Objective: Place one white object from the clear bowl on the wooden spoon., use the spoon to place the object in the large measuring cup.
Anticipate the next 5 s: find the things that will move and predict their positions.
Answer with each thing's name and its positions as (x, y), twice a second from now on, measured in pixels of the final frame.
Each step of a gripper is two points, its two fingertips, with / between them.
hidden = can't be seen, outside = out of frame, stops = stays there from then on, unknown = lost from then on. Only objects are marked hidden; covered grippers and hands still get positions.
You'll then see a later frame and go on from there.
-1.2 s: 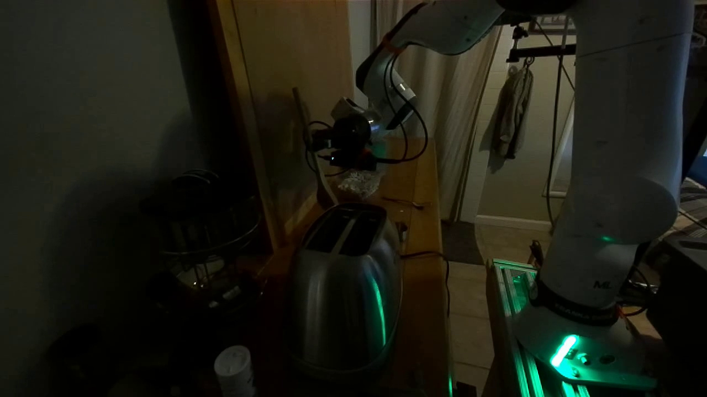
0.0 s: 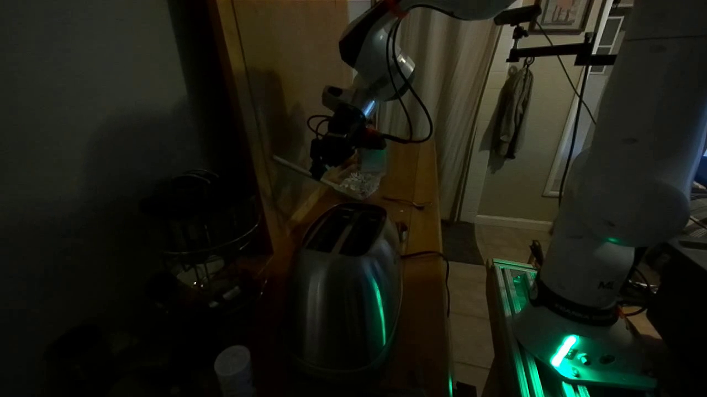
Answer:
wooden spoon: (320, 179) (334, 181) (356, 184) (367, 192) (370, 195) (373, 202) (373, 206) stops
gripper: (314, 178)/(317, 179) (330, 184)/(333, 185) (351, 184)/(353, 186) (361, 192)/(362, 194) (363, 196)/(365, 198) (366, 203)/(367, 205) (363, 208)/(365, 209) (362, 211)/(363, 212) (361, 210)/(365, 215) (355, 198)/(366, 207) (347, 175)/(359, 186)

